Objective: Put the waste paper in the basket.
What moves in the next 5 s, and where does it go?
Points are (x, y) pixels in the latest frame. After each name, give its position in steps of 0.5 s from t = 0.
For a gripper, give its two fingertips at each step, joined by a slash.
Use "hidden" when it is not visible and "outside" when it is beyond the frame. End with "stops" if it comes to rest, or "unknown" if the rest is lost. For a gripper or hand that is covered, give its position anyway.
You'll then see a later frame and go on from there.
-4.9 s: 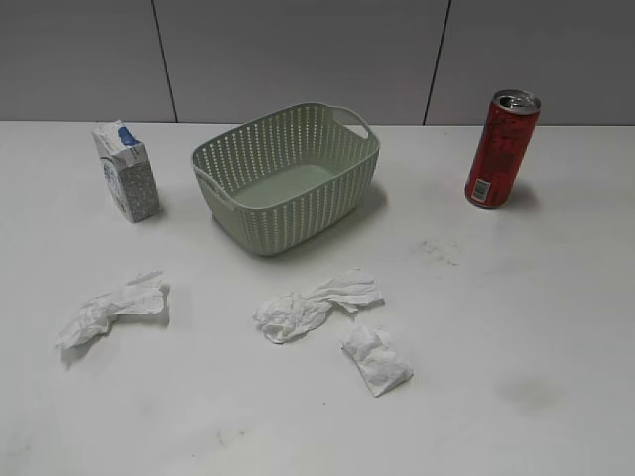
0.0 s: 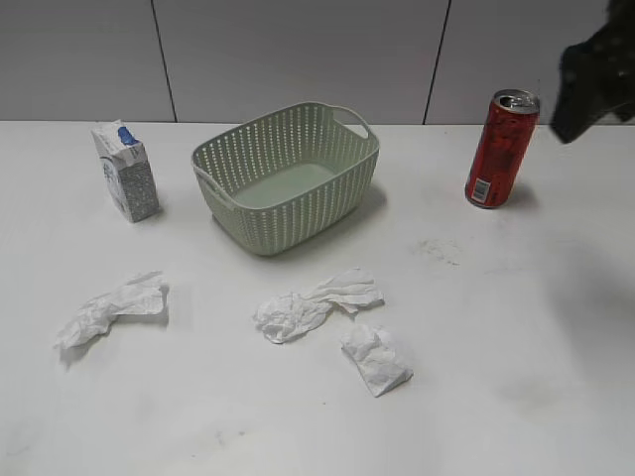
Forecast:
small crumpled white tissue: (377, 360) (377, 360) (377, 360) (377, 360) (377, 360) (377, 360) (377, 360) (377, 360) (377, 360) (382, 362) (391, 346)
robot's right gripper: (559, 135)/(609, 117) outside outside outside outside outside outside (582, 298)/outside (381, 338)/(420, 314) (361, 371)/(392, 347) (381, 352)/(382, 352)

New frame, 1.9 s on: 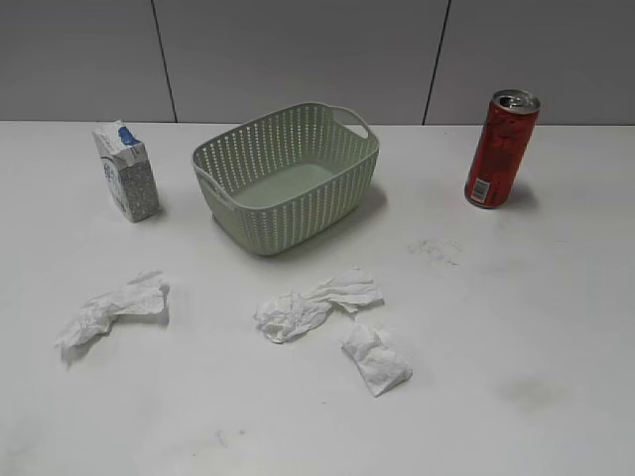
small crumpled white tissue: (377, 360) (377, 360) (377, 360) (377, 360) (377, 360) (381, 362) (389, 349) (308, 157) (247, 52) (262, 165) (270, 187)
robot's right gripper: outside outside outside (609, 300)/outside (401, 329)/(441, 308) (358, 373)/(393, 346) (385, 365)/(386, 365) (299, 174)/(300, 174) (242, 28)/(242, 28) (243, 157)/(272, 131) (239, 161)/(281, 132)

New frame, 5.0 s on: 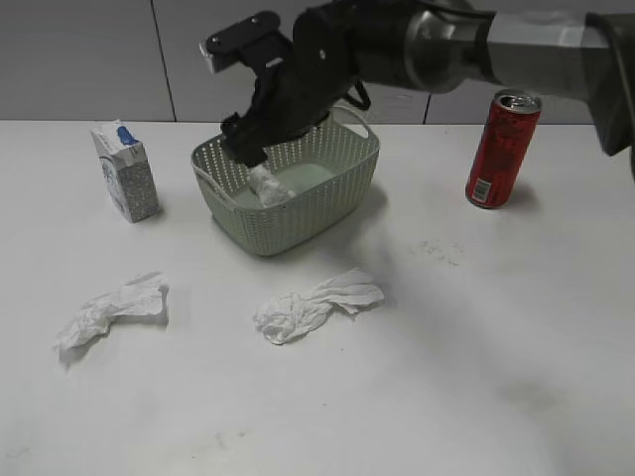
twisted white tissue with bunched end: (316, 305) (316, 305) (316, 305) (316, 305) (316, 305) (315, 308) (314, 312) (309, 292) (294, 210) (272, 116) (294, 44)
robot's right gripper: (238, 154)/(281, 127) (288, 81)/(337, 60) (420, 36)/(474, 31) (435, 85)/(485, 79) (314, 243)/(327, 195) (328, 318)/(318, 269) (321, 336)/(311, 290) (321, 327)/(319, 319) (335, 323)/(335, 323) (268, 129)/(268, 129) (276, 36)/(276, 36)

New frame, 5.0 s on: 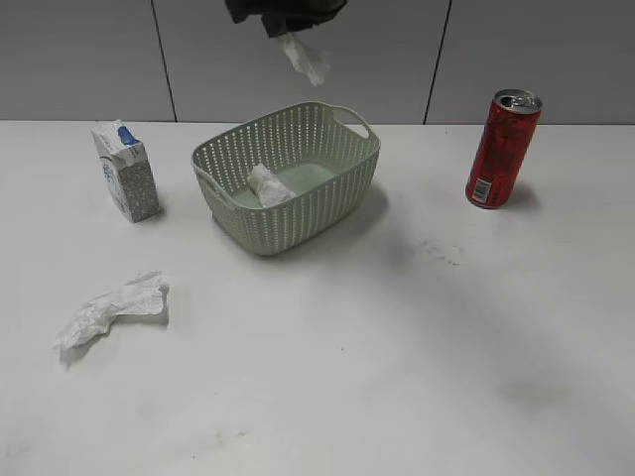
twisted white tissue with bunched end: (294, 38) (292, 120) (291, 182) stops
robot's right gripper: (273, 30)/(273, 30) (276, 149)/(294, 143) (265, 162)/(313, 147) (314, 63)/(367, 53) outside (617, 58)/outside outside outside outside stops

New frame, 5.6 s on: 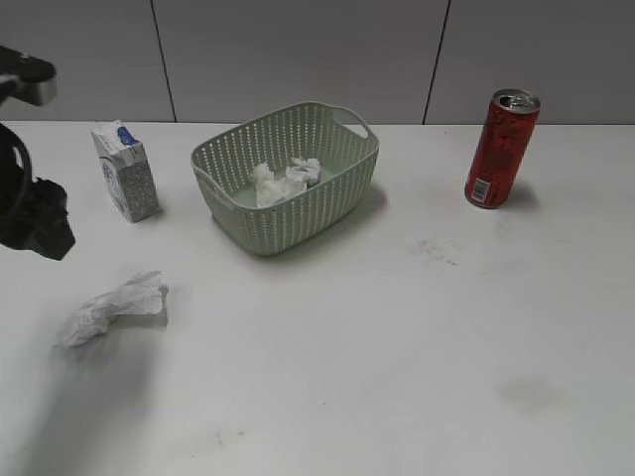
long crumpled white tissue: (112, 308) (112, 309) (98, 311) (85, 314) (83, 267) (153, 64) (253, 32) (288, 121) (303, 172) stops
robot's left gripper: (13, 221)/(60, 250) (72, 293)/(111, 318) (84, 316)/(122, 339) (93, 340)/(96, 341) (72, 296)/(75, 297) (159, 72)/(162, 72) (257, 33)/(260, 34) (261, 131)/(295, 139) (247, 117)/(291, 134) (110, 80)/(162, 93) (17, 65)/(76, 77)

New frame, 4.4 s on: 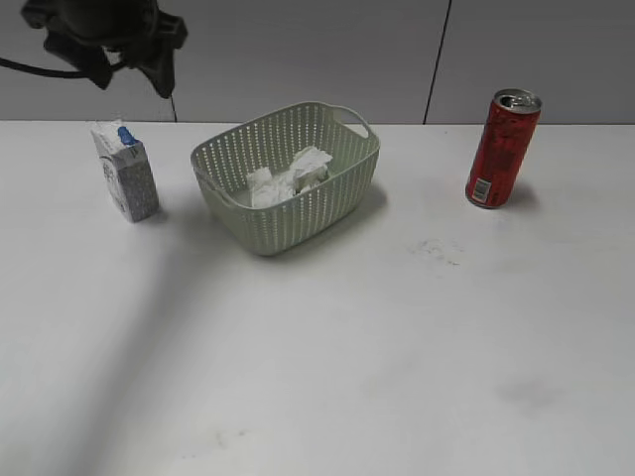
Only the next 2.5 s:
robot's left gripper: (124, 78)/(175, 92) (31, 65)/(89, 76) outside outside outside outside

